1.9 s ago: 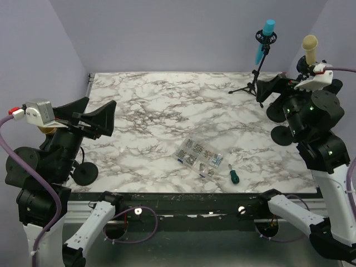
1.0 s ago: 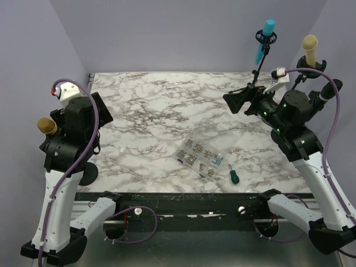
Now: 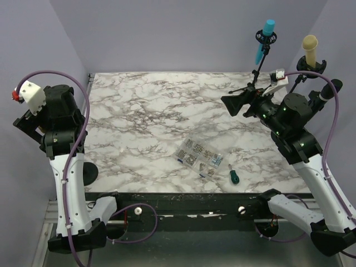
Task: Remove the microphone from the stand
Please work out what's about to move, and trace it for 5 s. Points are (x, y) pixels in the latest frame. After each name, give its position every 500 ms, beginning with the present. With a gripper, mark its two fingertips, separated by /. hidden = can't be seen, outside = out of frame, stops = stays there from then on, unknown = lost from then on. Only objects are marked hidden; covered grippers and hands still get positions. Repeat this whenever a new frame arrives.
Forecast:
gold microphone: (58, 135) hidden (75, 127) (88, 126) (111, 125) (127, 127) (135, 128) stops
black round-base stand with clip: (75, 161) (75, 161) (85, 155) (96, 151) (114, 147) (127, 147) (132, 149) stops
robot's left gripper: (28, 130)/(46, 108) (38, 123)/(46, 114) (51, 119)/(60, 112) (77, 111)/(87, 108) (106, 107)/(116, 107) (119, 108)/(129, 109) (126, 107)/(136, 107) (112, 111)/(135, 112) (81, 135)/(107, 134) (82, 143)/(107, 142) (92, 145)/(115, 143)
robot's right gripper: (223, 97)/(240, 93) (222, 97)/(239, 94) (220, 97)/(237, 94) (216, 97)/(233, 95) (206, 96)/(222, 98) (172, 111)/(192, 108) (166, 122)/(184, 115) (152, 134)/(170, 122) (128, 126)/(150, 113) (119, 122)/(139, 111) (123, 123)/(138, 114)

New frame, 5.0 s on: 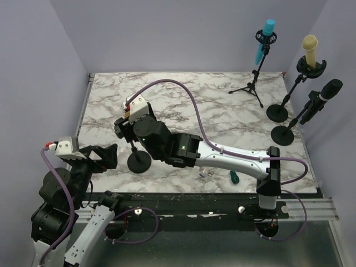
gold microphone: (137, 127) (144, 119) (142, 120) (143, 120) (143, 119) (144, 105) (154, 87) (165, 69) (171, 90) (176, 103) (176, 106)
black round-base stand with clip: (133, 149) (138, 145) (140, 147) stops
robot's left gripper: (92, 145)/(115, 143) (111, 139)/(132, 142) (121, 129)/(142, 134) (124, 123)/(144, 130) (131, 126)/(136, 128) (129, 129)/(136, 132) (129, 128)/(137, 131) (128, 131)/(137, 134) (125, 133)/(145, 139) (119, 132)/(138, 128) (128, 141)/(138, 129)
robot's right gripper: (123, 123)/(138, 114) (133, 112)/(144, 105) (133, 116)/(141, 107) (134, 115)/(141, 106) (133, 117)/(141, 108) (131, 88)/(140, 79) (155, 77)/(168, 70) (163, 56)/(176, 50) (171, 84)/(183, 78) (175, 88)/(187, 82) (176, 91)/(188, 85)

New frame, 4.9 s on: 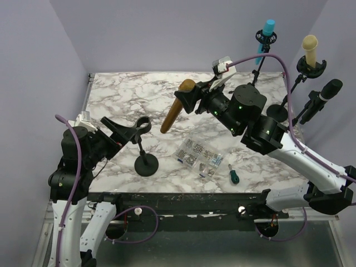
gold microphone: (178, 105) (171, 111) (168, 120) (169, 130) (183, 112) (187, 88) (180, 86) (181, 88) stops
robot's left gripper: (124, 141)/(136, 129) (114, 139)/(129, 128) (140, 118)/(152, 130) (162, 126)/(174, 138) (136, 122)/(154, 133) (128, 126)/(147, 137) (125, 131)/(145, 141) (122, 133)/(142, 143) (118, 137)/(137, 146) (111, 140)/(129, 149) (107, 141)/(125, 150)
robot's right gripper: (177, 91)/(188, 85) (175, 97)/(186, 91) (159, 108)/(168, 100) (162, 116)/(170, 107) (185, 88)/(197, 87) (197, 72)/(203, 80) (194, 84)/(196, 93) (194, 87)/(195, 96) stops

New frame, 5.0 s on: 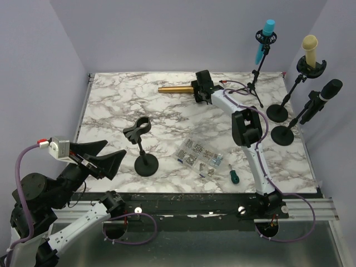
robot's left gripper: (107, 141)/(125, 150) (108, 143)/(125, 151) (96, 131)/(116, 139) (108, 88)/(136, 92) (98, 97)/(125, 97) (89, 99)/(116, 97) stops
robot's right gripper: (192, 86)/(195, 97) (191, 85)/(196, 99) (188, 93)/(199, 105) (172, 126)/(180, 133) (157, 135)/(164, 140) (144, 130)/(150, 139) (137, 127)/(142, 138) (133, 131)/(137, 140) (133, 132)/(136, 139) (136, 133)/(138, 140) (133, 141)/(137, 146)

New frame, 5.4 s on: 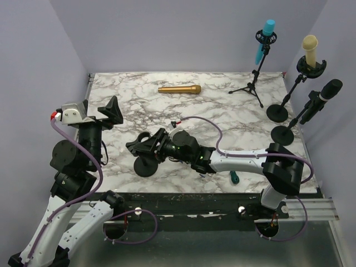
blue microphone: (265, 41) (265, 41) (265, 41) (265, 41) (265, 41) (265, 41) (265, 41) (262, 39) (258, 38) (254, 42) (225, 43)
black tripod stand with shock mount: (257, 71) (257, 71) (257, 71) (257, 71) (257, 71) (257, 71) (257, 71) (256, 70) (253, 70) (248, 72) (227, 74)
robot's left gripper: (88, 99)/(115, 96) (97, 93)/(124, 90) (99, 84)/(127, 82) (103, 92)/(130, 94) (108, 92)/(136, 95) stops
robot's right gripper: (135, 149)/(140, 155) (132, 148)/(146, 154) (147, 144)/(164, 144) (192, 122)/(215, 121) (227, 80)/(247, 86) (246, 70)/(263, 76) (249, 60)/(266, 66) (255, 63)/(267, 67) (254, 64)/(257, 65) (248, 70)/(250, 71) (227, 71)/(229, 71)

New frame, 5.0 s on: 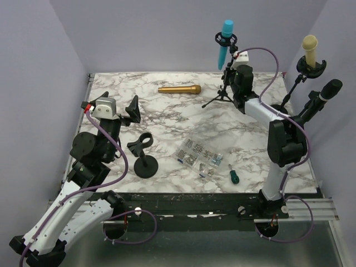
blue microphone: (225, 43) (181, 50) (183, 56) (196, 63) (204, 72) (204, 76) (204, 76) hidden hidden (141, 55) (135, 85)
black tripod stand with shock mount: (227, 74) (192, 81) (194, 88) (206, 95) (215, 102) (216, 105) (216, 105) (214, 105) (215, 108) (222, 107) (229, 103)
robot's left gripper: (110, 91)/(137, 95) (108, 92)/(136, 95) (119, 92)/(145, 96) (160, 74)/(181, 86) (195, 65)/(216, 76) (192, 58)/(216, 64) (202, 60)/(212, 63) (207, 48)/(219, 54) (183, 17)/(200, 20) (113, 37)/(125, 32) (129, 71)/(137, 67)
robot's right gripper: (224, 71)/(226, 71) (184, 76)/(186, 76) (185, 87)/(187, 86) (205, 93)/(207, 92) (210, 102)/(213, 101) (210, 104)/(213, 103) (210, 105)/(212, 103) (208, 105)/(210, 104) (205, 108)/(207, 106) (222, 105)/(224, 104) (225, 103)/(228, 103)

